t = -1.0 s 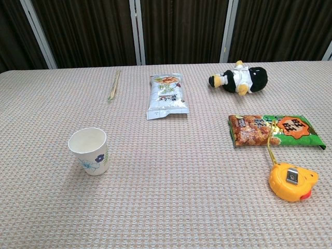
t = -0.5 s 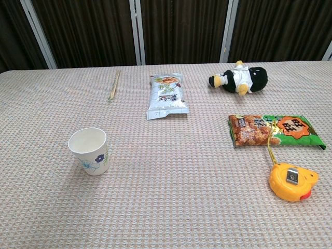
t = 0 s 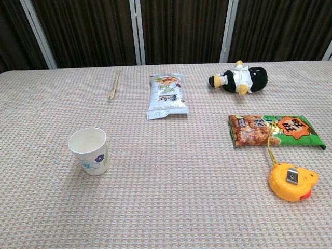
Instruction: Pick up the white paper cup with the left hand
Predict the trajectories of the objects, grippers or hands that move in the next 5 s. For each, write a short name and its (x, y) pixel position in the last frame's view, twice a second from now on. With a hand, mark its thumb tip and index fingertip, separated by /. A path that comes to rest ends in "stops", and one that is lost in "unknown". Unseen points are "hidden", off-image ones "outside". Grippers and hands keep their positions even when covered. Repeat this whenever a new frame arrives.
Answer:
white floral paper cup: (91, 152) (91, 152) (91, 152) (93, 152) (96, 147) (84, 145) (73, 146) (73, 146) (77, 143) (87, 135) (83, 141)
left robot hand: outside (23, 144)/(49, 94) (69, 158)/(94, 114) (84, 156)/(96, 131) (89, 152)/(95, 129) (75, 153)/(75, 122) (62, 156)/(67, 115) (71, 158)/(87, 126) (84, 159)/(95, 133) (97, 147)/(102, 120) (90, 150)/(93, 123)

